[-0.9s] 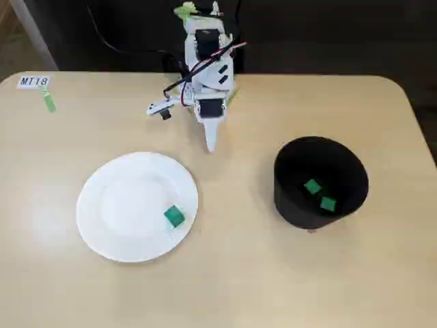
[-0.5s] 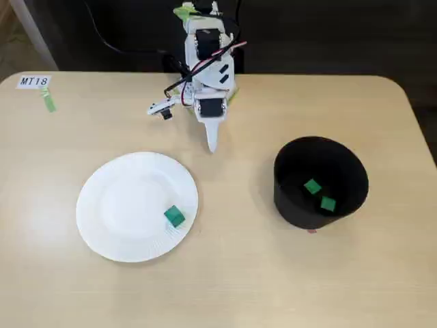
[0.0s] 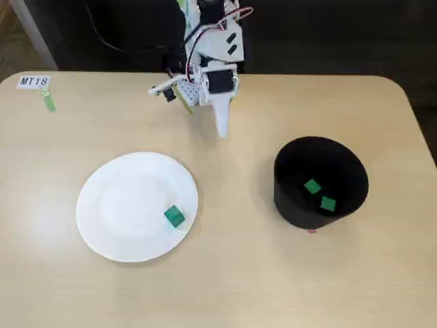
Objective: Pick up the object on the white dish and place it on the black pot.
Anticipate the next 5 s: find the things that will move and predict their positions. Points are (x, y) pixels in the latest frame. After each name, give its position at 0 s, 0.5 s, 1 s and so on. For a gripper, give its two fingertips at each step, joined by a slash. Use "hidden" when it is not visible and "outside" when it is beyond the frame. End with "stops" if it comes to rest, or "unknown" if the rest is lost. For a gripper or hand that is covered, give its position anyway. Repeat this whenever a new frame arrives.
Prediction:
green cube: (174, 216) (174, 216) (174, 216) (174, 216) (174, 216) (174, 216) (180, 217) (189, 219) (226, 215) (330, 192) (331, 183)
gripper: (223, 136)/(223, 136) (227, 142)/(227, 142) (208, 159)/(208, 159) (183, 179)/(182, 179) (180, 198)/(158, 212) (181, 203)/(157, 221) (178, 213)/(164, 223) (170, 216)/(161, 222) (229, 217)/(225, 223) (350, 188)/(360, 190) (325, 186)/(334, 191)

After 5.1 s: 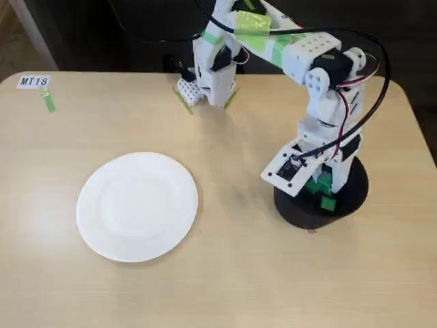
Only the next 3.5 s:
green cube: (326, 182) (324, 176) (327, 183) (332, 194) stops
gripper: (323, 184)/(332, 189) (320, 176)/(329, 181) (318, 176)/(340, 189) (321, 179)/(321, 179) (270, 118)/(270, 118) (210, 140)/(210, 140) (211, 155)/(211, 155) (218, 154)/(218, 154)

